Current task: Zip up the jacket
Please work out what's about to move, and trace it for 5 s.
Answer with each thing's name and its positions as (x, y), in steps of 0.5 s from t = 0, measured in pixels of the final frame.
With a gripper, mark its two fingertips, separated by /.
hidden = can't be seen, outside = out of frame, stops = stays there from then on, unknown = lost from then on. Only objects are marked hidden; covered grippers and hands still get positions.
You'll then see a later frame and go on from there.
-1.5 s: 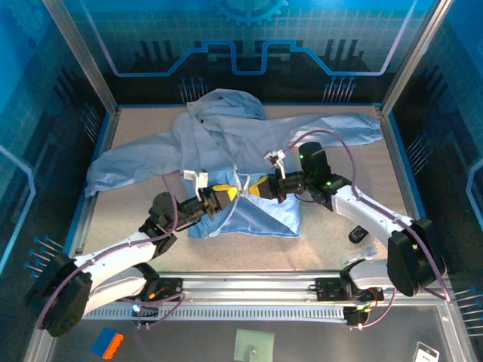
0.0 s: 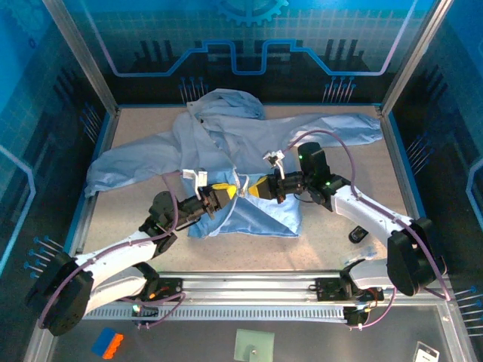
robot's left gripper: (234, 186)/(234, 187) (234, 186)/(234, 186) (233, 186)/(233, 186) (230, 181)/(230, 182) stops
robot's right gripper: (250, 190)/(250, 190) (249, 187)/(249, 187) (249, 185)/(249, 185) (246, 182)/(246, 182) (246, 180)/(246, 180) stops

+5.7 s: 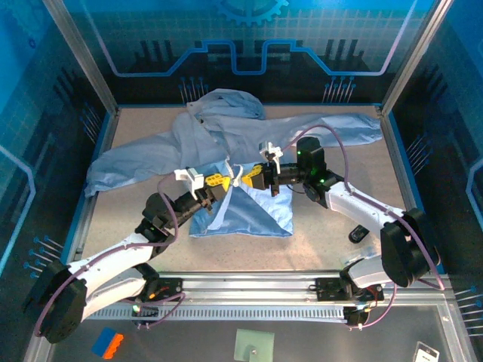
robot's left gripper: (228, 177)/(228, 177) (227, 176)/(228, 177) (228, 177)/(228, 177) (227, 177)/(227, 177) (227, 178)/(227, 178) (226, 179)/(227, 179) (226, 180)/(227, 180) (227, 184)/(227, 184) (231, 189)/(231, 189) (232, 197)/(232, 197) (231, 201)/(231, 201)
robot's right gripper: (243, 178)/(243, 178) (243, 178)/(243, 178) (242, 178)/(242, 178) (242, 178)/(242, 178) (242, 178)/(242, 178) (241, 177)/(241, 177) (241, 177)/(241, 177) (241, 178)/(241, 178) (242, 181)/(242, 181) (243, 184)/(243, 184) (244, 190)/(244, 190)

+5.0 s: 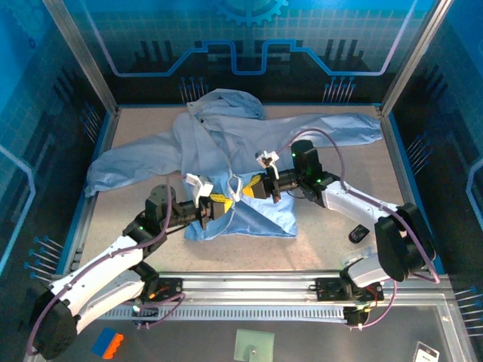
robot's left gripper: (231, 201)/(231, 201) (220, 194)/(228, 202) (219, 200)/(226, 197) (226, 199)/(231, 194) (230, 194)/(231, 192) (229, 195)/(229, 195) (227, 210)/(227, 210) (225, 213)/(225, 213) stops
robot's right gripper: (244, 190)/(244, 190) (244, 188)/(244, 188) (244, 187)/(244, 187) (244, 187)/(244, 187) (244, 188)/(244, 188) (244, 190)/(244, 190) (246, 196)/(247, 192) (250, 205)/(254, 197) (234, 228)/(238, 217) (227, 224)/(231, 213) (228, 222)/(231, 216)

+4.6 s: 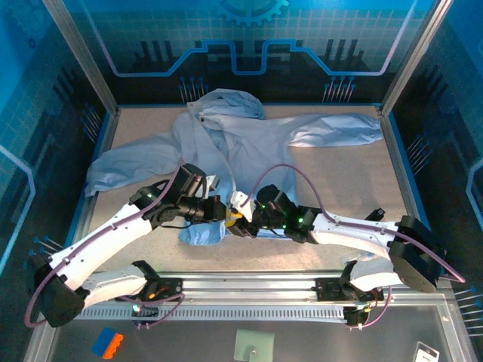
robot's left gripper: (226, 215)/(226, 215) (225, 216)/(226, 216) (225, 216)/(225, 216) (225, 216)/(225, 216) (223, 222)/(223, 222) (223, 225)/(224, 225) (218, 230)/(229, 228) (213, 233)/(223, 228) (221, 226)/(222, 226) (221, 228)/(221, 228) (218, 231)/(224, 230)
robot's right gripper: (227, 224)/(230, 214) (229, 223)/(231, 216) (231, 225)/(234, 217) (232, 223)/(234, 219) (233, 221)/(233, 221) (233, 220)/(233, 220) (232, 224)/(232, 224) (229, 226)/(229, 226) stops

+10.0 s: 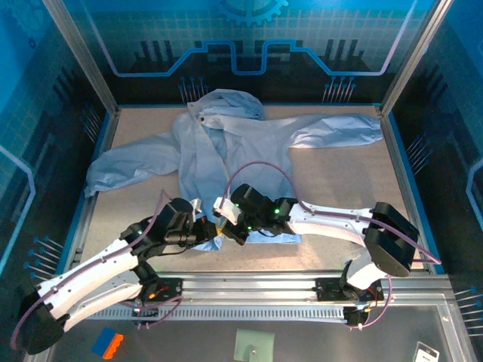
robot's left gripper: (217, 232)/(218, 232) (217, 228)/(218, 228) (215, 228)/(222, 227) (204, 232)/(214, 227) (211, 230)/(215, 226) (214, 226)/(216, 225) (214, 227)/(214, 226) (214, 228)/(214, 227) (215, 229)/(215, 229) (212, 227)/(213, 226) (211, 238)/(211, 238)
robot's right gripper: (224, 229)/(224, 229) (225, 220)/(225, 220) (225, 221)/(225, 221) (220, 221)/(220, 221) (220, 221)/(220, 221) (220, 222)/(220, 222) (220, 223)/(220, 223) (220, 226)/(220, 226) (222, 229)/(222, 229) (224, 213)/(224, 213) (225, 211)/(225, 211)

